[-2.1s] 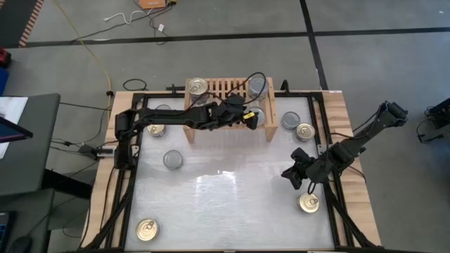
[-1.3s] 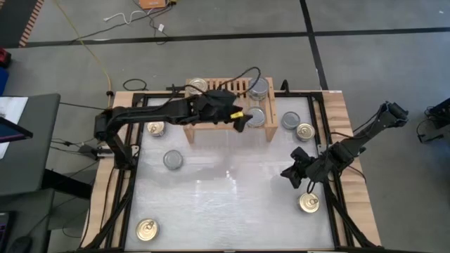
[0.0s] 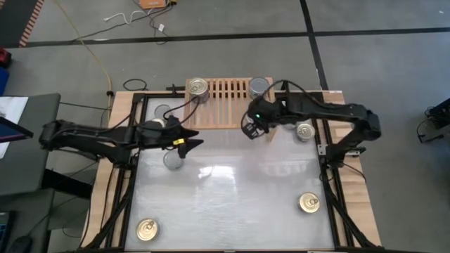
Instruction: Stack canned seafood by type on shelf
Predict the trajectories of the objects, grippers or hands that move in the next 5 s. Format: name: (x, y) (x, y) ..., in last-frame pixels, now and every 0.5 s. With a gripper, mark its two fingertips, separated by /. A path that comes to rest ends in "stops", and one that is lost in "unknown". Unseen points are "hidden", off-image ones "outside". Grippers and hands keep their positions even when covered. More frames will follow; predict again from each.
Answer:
robot's left gripper: (200, 133)/(203, 140) (198, 132)/(202, 139) (197, 130)/(202, 138) (197, 129)/(202, 136) (197, 129)/(202, 136) (197, 132)/(201, 138) (198, 141)/(204, 147) (207, 160)/(214, 167) (209, 183)/(217, 191) (206, 193)/(213, 201) (206, 192)/(213, 201)
robot's right gripper: (255, 122)/(255, 122) (260, 119)/(260, 119) (265, 116)/(265, 116) (264, 113)/(265, 113) (280, 118)/(280, 117) (290, 151)/(290, 150) (296, 174)/(296, 174) (302, 182)/(302, 182) (301, 185)/(302, 183) (305, 192)/(305, 186) (309, 191)/(309, 186)

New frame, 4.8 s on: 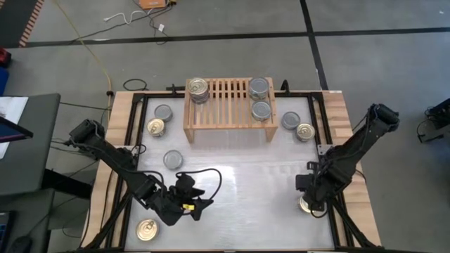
gold pull-tab can: (308, 203) (308, 203) (308, 203) (304, 203) (292, 201) (276, 197) (269, 194) (262, 190) (256, 187) stops
robot's left gripper: (206, 192)/(213, 201) (206, 192)/(213, 201) (206, 193)/(213, 202) (206, 193)/(213, 202) (206, 193)/(213, 202) (206, 193)/(213, 202) (202, 189)/(209, 198) (187, 168)/(195, 178) (176, 161)/(183, 169) (188, 165)/(194, 173) (212, 171)/(217, 179)
robot's right gripper: (307, 192)/(307, 186) (308, 194)/(307, 188) (306, 195)/(306, 190) (304, 194)/(304, 193) (294, 192)/(294, 192) (277, 188)/(277, 187) (270, 180)/(270, 179) (260, 176)/(260, 176) (260, 174)/(261, 174) (283, 183)/(284, 183) (281, 191)/(282, 191)

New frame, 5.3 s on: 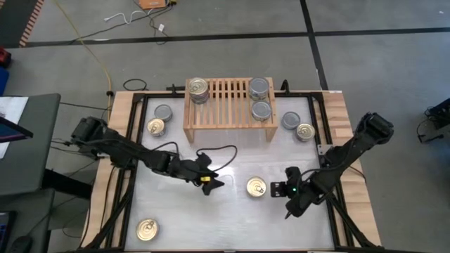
gold pull-tab can: (257, 187) (257, 187) (257, 187) (255, 187) (253, 187) (251, 188) (250, 188) (249, 188) (247, 187) (245, 186) (242, 185)
robot's left gripper: (219, 176)/(224, 184) (226, 179)/(231, 188) (227, 175)/(231, 184) (226, 176)/(230, 185) (225, 179)/(230, 186) (227, 187)/(233, 192) (233, 190)/(241, 192) (236, 186)/(244, 187) (236, 185)/(244, 185) (236, 184)/(244, 184) (232, 183)/(241, 184)
robot's right gripper: (275, 188)/(276, 189) (269, 183)/(272, 183) (264, 186)/(269, 187) (263, 188)/(265, 189) (261, 187)/(262, 187) (261, 186)/(261, 186) (258, 187)/(259, 187) (258, 187)/(258, 187) (257, 184)/(257, 184) (253, 181)/(253, 181) (249, 179)/(250, 179)

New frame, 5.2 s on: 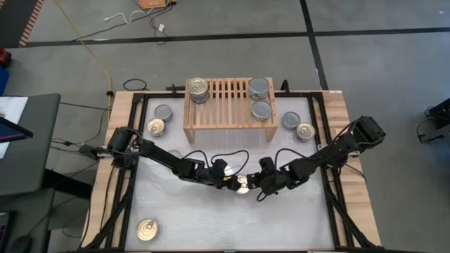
robot's left gripper: (233, 183)/(241, 184) (233, 183)/(241, 184) (233, 182)/(242, 183) (233, 182)/(241, 184) (234, 184)/(243, 186) (233, 189)/(242, 189) (234, 187)/(243, 187) (234, 181)/(242, 182) (222, 180)/(231, 182) (217, 194)/(224, 192) (219, 193)/(226, 191)

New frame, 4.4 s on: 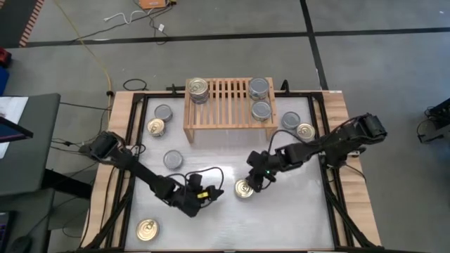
gold pull-tab can: (243, 189) (243, 188) (240, 189) (239, 188) (237, 187) (237, 185) (238, 183) stops
robot's left gripper: (216, 192)/(224, 191) (219, 194)/(226, 192) (219, 191)/(226, 189) (219, 192)/(226, 190) (219, 198)/(227, 198) (225, 189)/(233, 191) (228, 186)/(236, 186) stops
robot's right gripper: (246, 179)/(249, 173) (247, 180)/(249, 175) (244, 185)/(246, 179) (245, 181)/(246, 180) (246, 182)/(246, 182) (247, 180)/(247, 180) (247, 181)/(247, 181) (247, 180)/(247, 180) (245, 178)/(245, 178) (248, 180)/(248, 180) (242, 177)/(242, 177)

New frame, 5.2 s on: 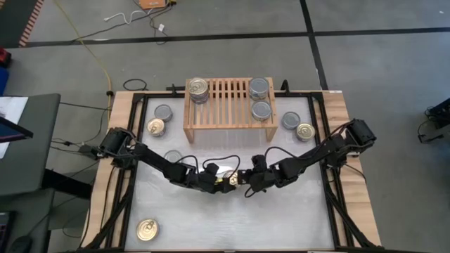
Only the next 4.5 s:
robot's right gripper: (241, 177)/(241, 177) (248, 181)/(248, 181) (248, 185)/(248, 185) (250, 181)/(253, 180) (245, 178)/(251, 176) (243, 179)/(247, 178) stops

